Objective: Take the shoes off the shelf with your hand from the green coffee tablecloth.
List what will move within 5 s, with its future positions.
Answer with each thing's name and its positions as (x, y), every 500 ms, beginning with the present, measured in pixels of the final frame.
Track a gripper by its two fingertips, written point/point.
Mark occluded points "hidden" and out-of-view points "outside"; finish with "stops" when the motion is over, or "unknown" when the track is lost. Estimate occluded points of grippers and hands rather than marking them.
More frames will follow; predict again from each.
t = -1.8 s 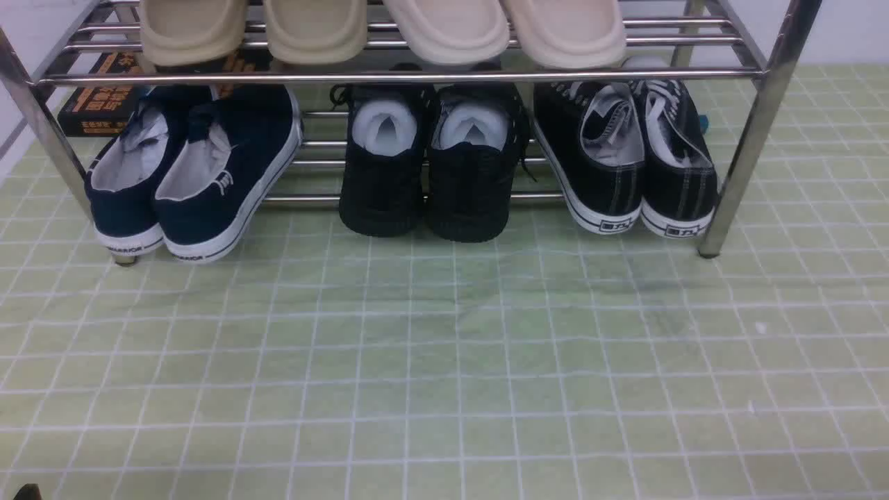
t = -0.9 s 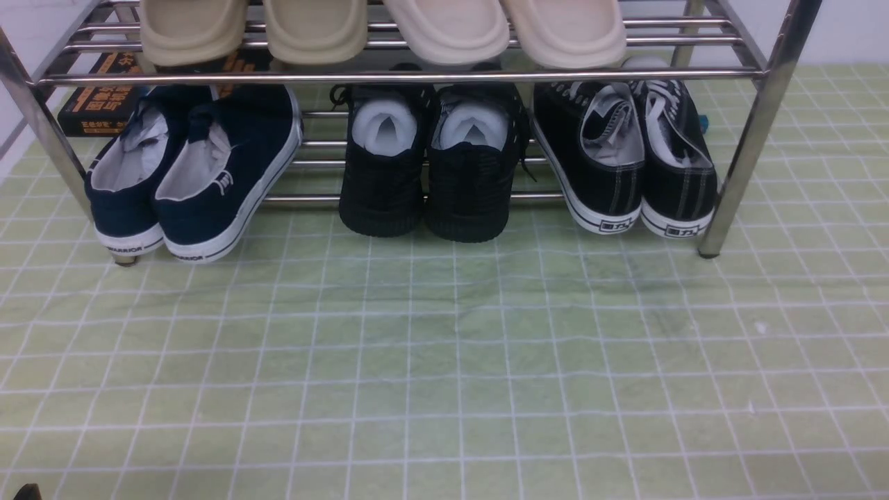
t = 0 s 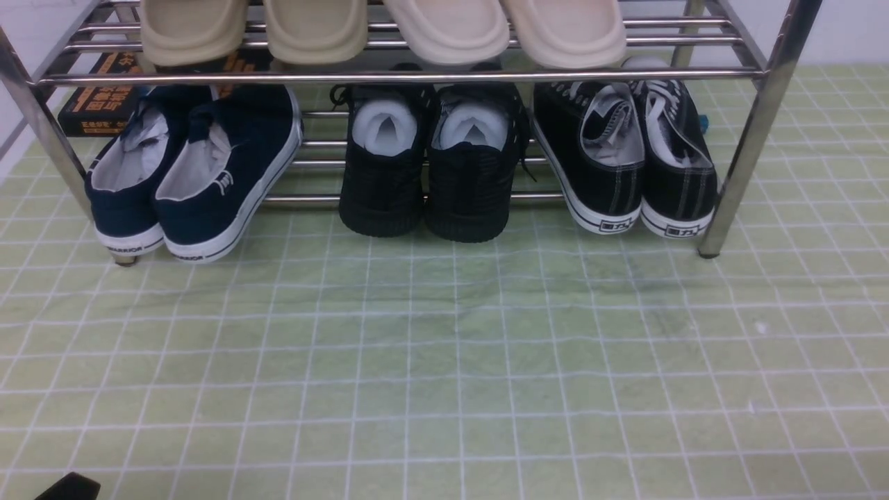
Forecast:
navy slip-on shoe: (226, 169) (226, 169) (226, 169) (226, 169) (226, 169) (226, 169) (232, 194) (247, 255) (261, 316) (295, 361) (326, 382)
robot's left gripper: outside/(74, 489) (0, 413)/(0, 406) (40, 307)/(44, 305) (153, 196)/(203, 184) (184, 182)/(230, 176) (205, 180)/(247, 175) (236, 184)/(239, 184) (279, 204)/(283, 203) (294, 262)/(298, 262) (334, 353)/(338, 353) (358, 376)/(363, 375)

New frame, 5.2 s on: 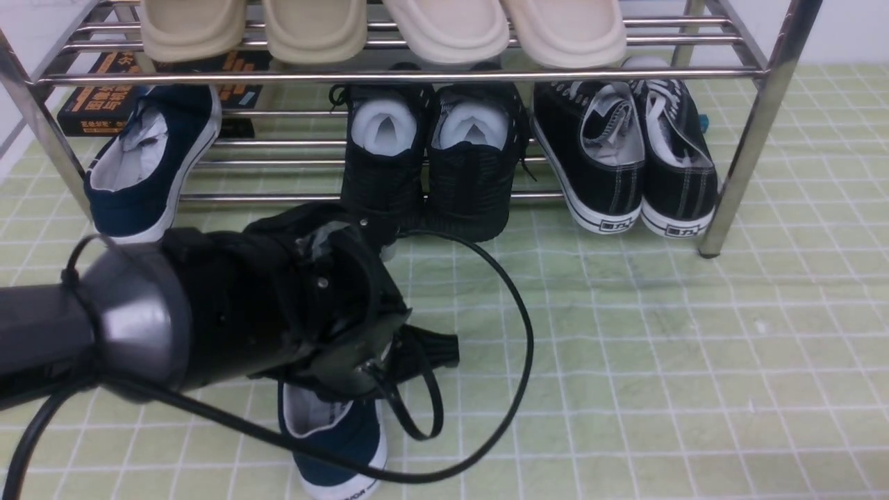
navy slip-on shoe: (150, 167) (150, 167) (150, 167) (150, 167) (150, 167) (150, 167) (150, 167) (150, 167) (150, 164) (150, 166) (152, 186)
robot's left gripper: (359, 379)/(364, 378) (376, 414)/(386, 414) (341, 368)/(375, 370) (151, 409)/(152, 409) (84, 458)/(87, 456) (104, 276)/(107, 275) (93, 240)/(96, 240) (130, 173)/(148, 171) (141, 163)/(188, 166) (161, 168)/(199, 171) (180, 178)/(190, 177)

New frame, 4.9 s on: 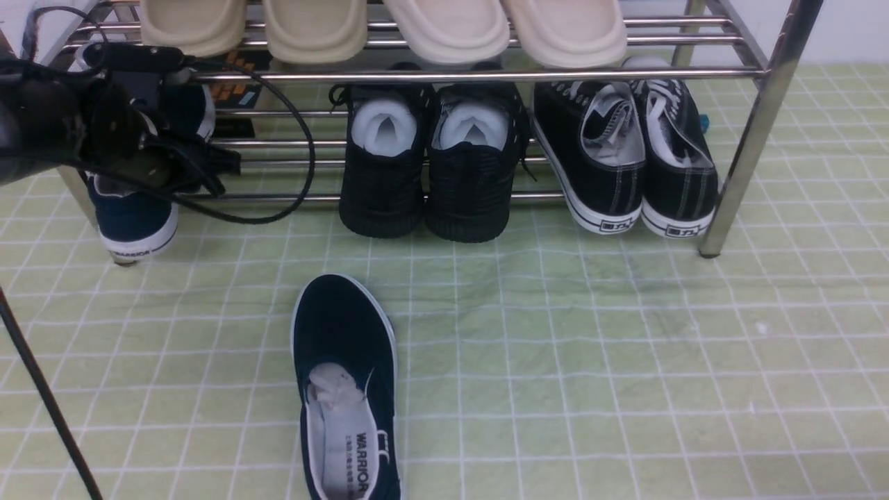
navy slip-on shoe: (149, 171) (166, 244) (162, 341) (175, 389) (209, 394) (228, 395) stops
robot's left gripper: (173, 172)/(201, 174) (189, 215)/(193, 215) (210, 330)/(215, 330) (220, 396)/(225, 396) (243, 404)/(247, 404) (251, 409)/(264, 409) (239, 386)/(292, 385) (52, 407)/(53, 407) (149, 458)/(149, 458) (171, 481)/(173, 482) outside

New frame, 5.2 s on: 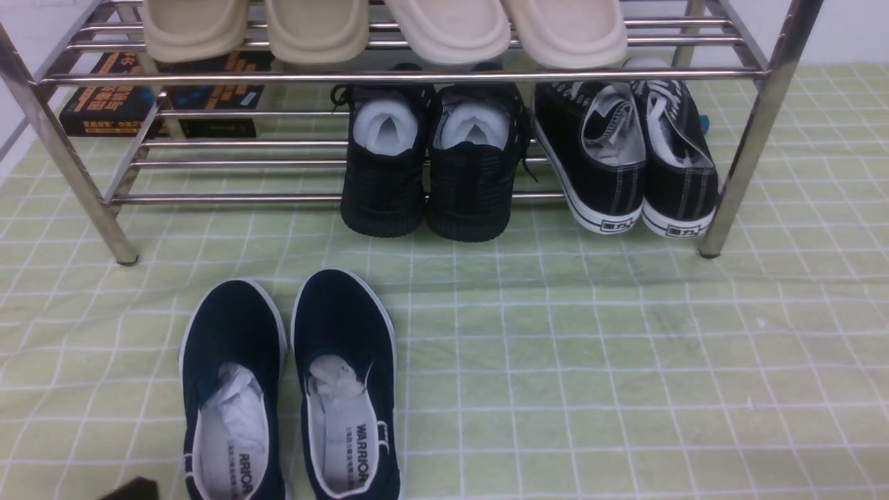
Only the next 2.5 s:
robot's left gripper: (139, 496)/(144, 498) outside outside stops

